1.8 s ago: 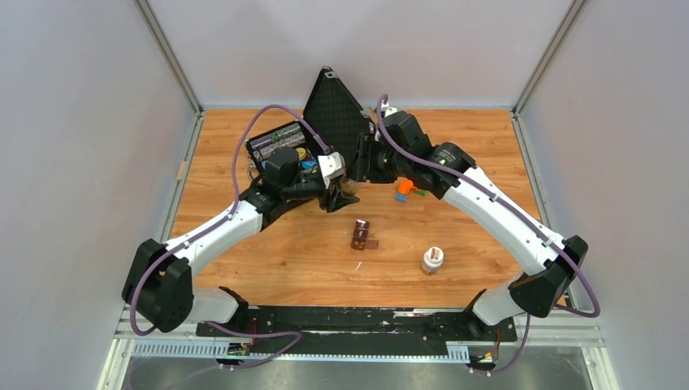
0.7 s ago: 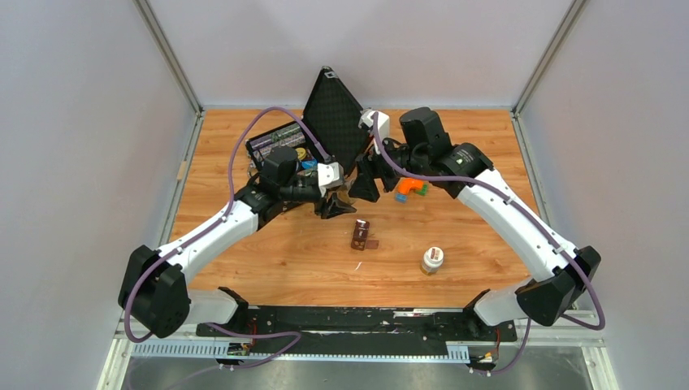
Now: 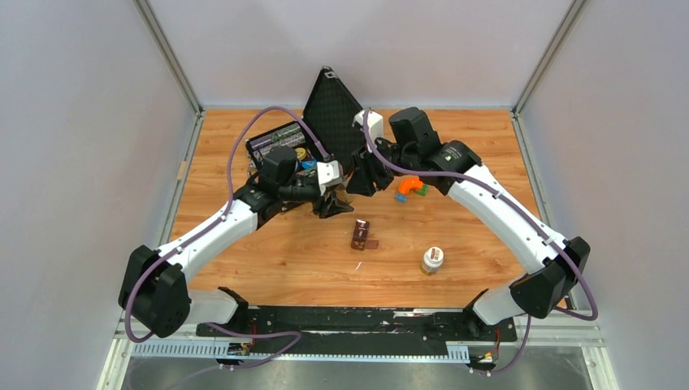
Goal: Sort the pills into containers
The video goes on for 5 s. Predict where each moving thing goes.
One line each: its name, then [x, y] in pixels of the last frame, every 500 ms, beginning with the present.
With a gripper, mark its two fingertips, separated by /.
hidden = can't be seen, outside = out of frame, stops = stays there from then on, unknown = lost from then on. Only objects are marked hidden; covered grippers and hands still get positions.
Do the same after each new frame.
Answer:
small clear pill vial: [343, 192] [345, 188] [347, 183] [350, 178] [393, 175] [464, 182] [469, 190] [472, 195] [472, 194] [475, 189] [475, 189]
robot's left gripper: [352, 192]/[354, 209] [348, 185]/[352, 202] [348, 177]/[354, 194] [348, 176]/[354, 193] [334, 163]/[350, 190] [308, 152]/[334, 169] [304, 155]/[331, 169] [304, 157]/[332, 165] [335, 194]/[352, 199] [351, 230]/[361, 231] [355, 233]/[363, 232]
robot's right gripper: [348, 188]/[357, 180] [345, 175]/[358, 174] [337, 175]/[361, 175] [335, 182]/[352, 181] [394, 155]/[412, 160] [463, 178]/[477, 189] [463, 190]/[478, 200] [466, 173]/[491, 190] [438, 189]/[453, 198] [405, 221]/[417, 227] [396, 229]/[408, 235]

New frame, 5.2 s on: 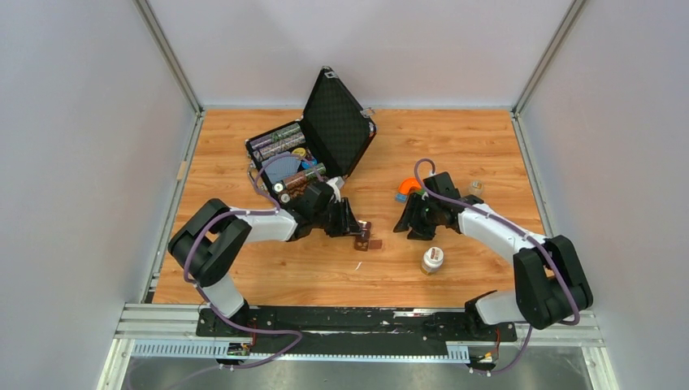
robot's left gripper: [356, 232]/[362, 231] [357, 235]/[361, 234] [359, 237]/[362, 234] [360, 237]/[364, 234] [360, 237]/[364, 234] [359, 236]/[364, 233] [358, 239]/[363, 237] [360, 241]/[362, 240] [358, 238]/[361, 237] [337, 198]/[344, 196] [300, 200]/[314, 195]
robot's right gripper: [395, 230]/[407, 236] [391, 236]/[403, 241] [387, 242]/[396, 244] [376, 242]/[389, 245] [370, 244]/[383, 246] [371, 243]/[380, 244] [369, 241]/[377, 243] [368, 241]/[376, 243] [368, 238]/[378, 241] [362, 222]/[385, 227] [359, 233]/[380, 233]

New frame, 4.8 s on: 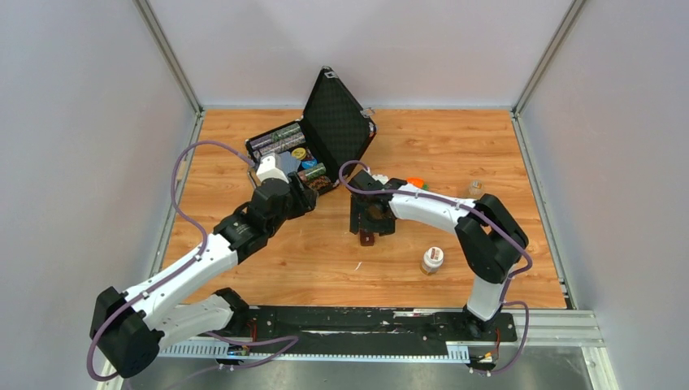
brown pill organizer: [366, 232] [367, 231] [367, 231] [360, 229] [357, 226] [355, 223] [356, 222] [352, 220] [352, 218] [352, 215] [352, 211]
robot's left gripper: [303, 196]/[316, 192] [296, 207]/[313, 201] [295, 211]/[320, 203] [320, 214]/[336, 209] [338, 214]/[350, 210] [349, 214]/[353, 211] [350, 212]/[353, 210] [347, 209]/[351, 207] [345, 208]/[348, 206] [345, 204]/[348, 203] [349, 199]/[352, 198]
robot's right gripper: [358, 231]/[380, 232] [361, 230]/[378, 230] [363, 229]/[376, 229] [353, 227]/[366, 225] [348, 223]/[361, 220] [348, 221]/[360, 218] [349, 220]/[360, 218] [355, 213]/[369, 211] [370, 212]/[378, 211] [364, 203]/[381, 204] [361, 207]/[365, 207]

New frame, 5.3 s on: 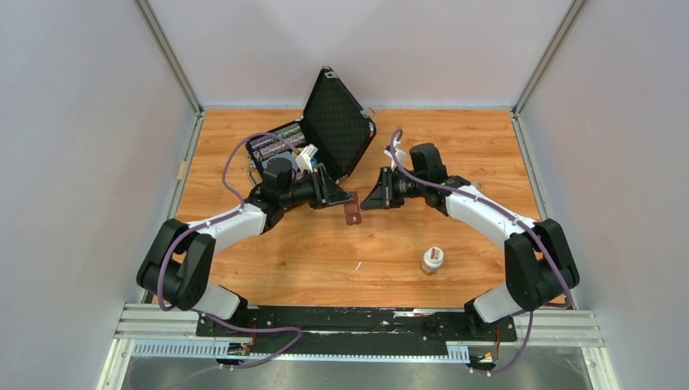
brown pill organizer: [352, 209] [360, 217] [365, 230] stops
white-capped pill bottle: [432, 260] [432, 260] [432, 260] [432, 260] [432, 260] [432, 260] [426, 258] [397, 236] [371, 222] stops
robot's left gripper: [346, 198]/[352, 196] [325, 192]/[343, 187] [311, 196]/[333, 193] [300, 195]/[324, 193] [294, 193]/[319, 193] [293, 192]/[318, 193] [292, 191]/[317, 193] [325, 202]/[344, 216] [358, 218]/[365, 243] [366, 223]/[369, 239] [368, 224]/[369, 240]
robot's right gripper: [362, 205]/[363, 205] [369, 216]/[370, 216] [369, 226]/[374, 226] [378, 209]/[396, 211] [414, 234]/[448, 243] [418, 258]/[451, 267] [419, 255]/[439, 261] [392, 226]/[409, 230] [364, 217]/[379, 218] [361, 219]/[373, 219] [356, 213]/[380, 212]

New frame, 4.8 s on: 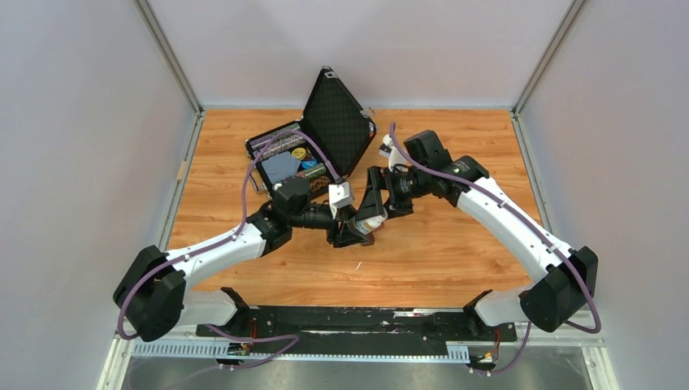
white-capped pill bottle: [367, 223] [365, 224] [365, 221] [365, 218] [363, 211] [362, 201] [361, 197] stops
robot's left gripper: [367, 224]/[369, 240] [369, 226]/[371, 242] [372, 224]/[372, 239] [370, 220]/[372, 236] [368, 211]/[371, 228] [368, 204]/[372, 220] [369, 199]/[373, 214] [367, 191]/[372, 206] [369, 195]/[373, 211] stops
robot's right gripper: [356, 218]/[377, 218] [365, 211]/[385, 205] [363, 207]/[376, 202] [364, 203]/[370, 200] [363, 194]/[367, 193] [361, 198]/[372, 191] [360, 184]/[367, 182] [357, 174]/[363, 173] [354, 174]/[362, 177] [361, 175]/[376, 178] [375, 167]/[389, 172]

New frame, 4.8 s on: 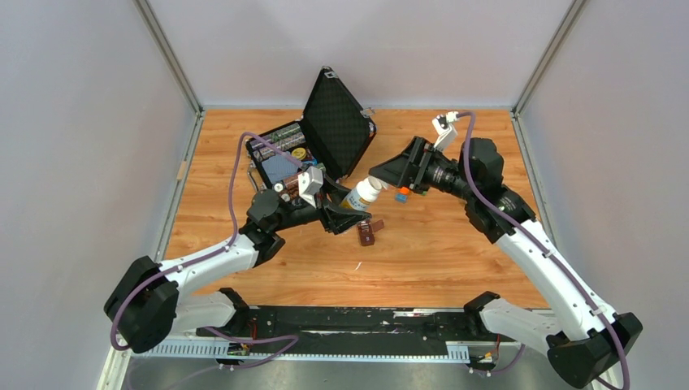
white-capped pill bottle: [362, 194] [360, 193] [361, 193] [359, 182] [358, 183] [355, 184] [349, 188] [347, 195] [348, 199] stops
robot's left gripper: [367, 197]/[371, 214] [366, 196]/[370, 212] [365, 196]/[369, 212] [361, 183]/[370, 198] [359, 184]/[368, 197] [357, 183]/[366, 195] [346, 178]/[363, 200] [350, 192]/[360, 211] [353, 195]/[360, 212] [354, 204]/[359, 213] [352, 205]/[358, 215]
robot's right gripper: [371, 169]/[386, 173] [380, 172]/[391, 178] [380, 166]/[396, 177] [364, 164]/[385, 178] [357, 161]/[375, 174] [351, 166]/[365, 174] [345, 174]/[358, 174] [341, 182]/[352, 179] [342, 187]/[352, 184] [343, 189]/[353, 185] [353, 176]/[374, 177]

